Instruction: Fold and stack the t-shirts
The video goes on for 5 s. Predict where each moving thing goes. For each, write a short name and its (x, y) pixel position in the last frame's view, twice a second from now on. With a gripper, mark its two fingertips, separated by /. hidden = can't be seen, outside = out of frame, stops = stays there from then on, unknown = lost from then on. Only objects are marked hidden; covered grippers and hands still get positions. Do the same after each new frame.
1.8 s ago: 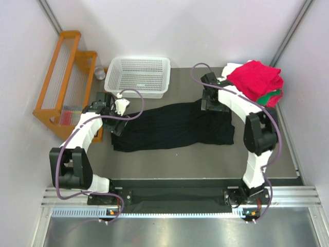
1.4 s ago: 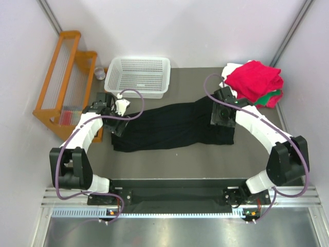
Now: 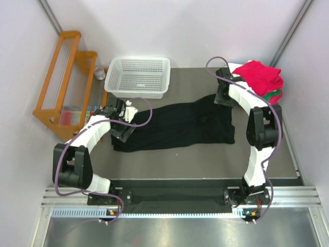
robot's left gripper: (113, 131)/(125, 140) (108, 133)/(122, 141) (108, 138)/(121, 146) (108, 137)/(121, 144) (106, 131)/(120, 138) (101, 123)/(116, 128) (102, 124)/(117, 129) (101, 131)/(116, 136) (108, 122)/(123, 127) (115, 122)/(128, 128) (116, 113)/(129, 120)
robot's right gripper: (220, 105)/(229, 108) (216, 136)/(227, 138) (217, 144)/(228, 146) (225, 140)/(235, 143) (225, 123)/(235, 127) (206, 126)/(215, 128) (203, 122)/(211, 123) (207, 111)/(216, 113) (211, 103)/(223, 107) (200, 117)/(211, 119) (202, 122)/(214, 124)

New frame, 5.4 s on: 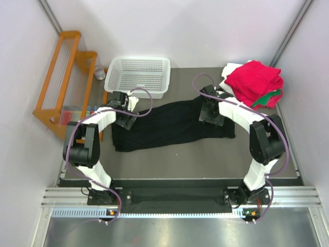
robot's left gripper: (116, 119)/(128, 127) (116, 119)/(128, 126) (115, 119)/(128, 128) (117, 136)/(127, 146) (132, 148)/(139, 160) (142, 156)/(147, 168) (165, 164)/(166, 178) (147, 136)/(153, 147) (132, 122)/(141, 131) (104, 119)/(118, 122) (88, 121)/(103, 120)
robot's right gripper: (205, 123)/(216, 125) (207, 126)/(218, 128) (210, 125)/(221, 128) (210, 118)/(221, 121) (205, 106)/(215, 108) (201, 99)/(212, 102) (199, 99)/(211, 102) (199, 100)/(214, 102) (192, 120)/(207, 120) (162, 152)/(175, 142) (150, 161)/(161, 149)

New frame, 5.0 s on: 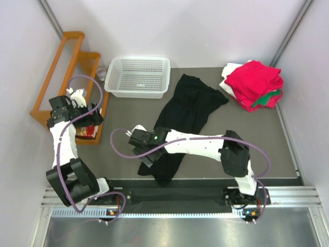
robot's left gripper: (88, 121)/(103, 119) (90, 104)/(106, 108) (91, 104)/(105, 104) (96, 93)/(111, 93) (98, 95)/(113, 95) (101, 96)/(116, 97) (104, 95)/(119, 97) stops
robot's right gripper: (151, 161)/(161, 149) (153, 165)/(164, 153) (142, 169)/(151, 157) (143, 174)/(150, 163) (143, 169)/(143, 167) (135, 165)/(136, 163) (127, 172)/(132, 163) (138, 153)/(148, 143) (138, 164)/(147, 152) (149, 154)/(157, 145) (145, 158)/(153, 149)

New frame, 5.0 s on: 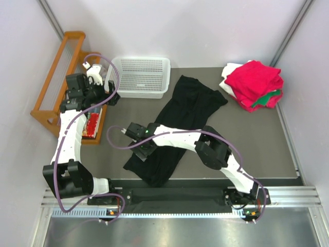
black t-shirt: (174, 129) (172, 132) (172, 132) (172, 132) (171, 131) (173, 129) (180, 121) stops
robot's left gripper: (104, 94)/(120, 96) (104, 94)/(120, 97) (104, 95)/(120, 98) (103, 95)/(120, 99) (103, 96)/(119, 100) (102, 95)/(118, 99) (101, 95)/(117, 100) (101, 95)/(118, 100) (102, 101)/(119, 106) (103, 104)/(119, 108) (103, 106)/(120, 110)
robot's right gripper: (144, 159)/(153, 150) (157, 140)/(167, 134) (187, 103)/(199, 103) (199, 105)/(211, 106) (200, 109)/(211, 110) (199, 102)/(210, 105) (204, 83)/(213, 90) (183, 81)/(198, 82) (180, 162)/(192, 154) (175, 171)/(186, 162) (169, 173)/(180, 163)

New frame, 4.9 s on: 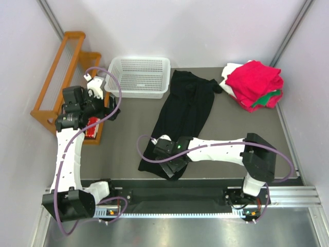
robot's left gripper: (103, 106)/(120, 110) (103, 106)/(120, 110) (103, 106)/(120, 110) (103, 106)/(120, 110) (103, 105)/(119, 109) (102, 104)/(119, 109) (102, 104)/(119, 109) (99, 106)/(116, 109) (89, 107)/(107, 107) stops
robot's right gripper: (171, 173)/(182, 164) (168, 170)/(174, 166) (170, 160)/(170, 160) (172, 154)/(173, 154) (161, 169)/(166, 163) (174, 174)/(183, 164) (167, 167)/(175, 160) (154, 166)/(163, 158) (146, 167)/(153, 159) (151, 171)/(157, 163) (153, 169)/(158, 163)

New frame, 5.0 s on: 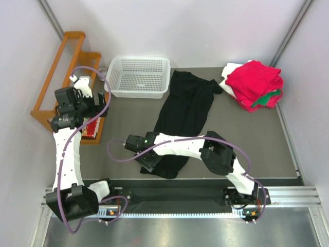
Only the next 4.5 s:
robot's right gripper: (152, 169)/(158, 162) (151, 166)/(155, 161) (150, 166)/(153, 162) (152, 165)/(153, 164) (158, 157)/(159, 156) (181, 165)/(182, 164) (152, 151)/(153, 150) (147, 156)/(148, 155) (144, 164)/(153, 152) (164, 165)/(174, 153)

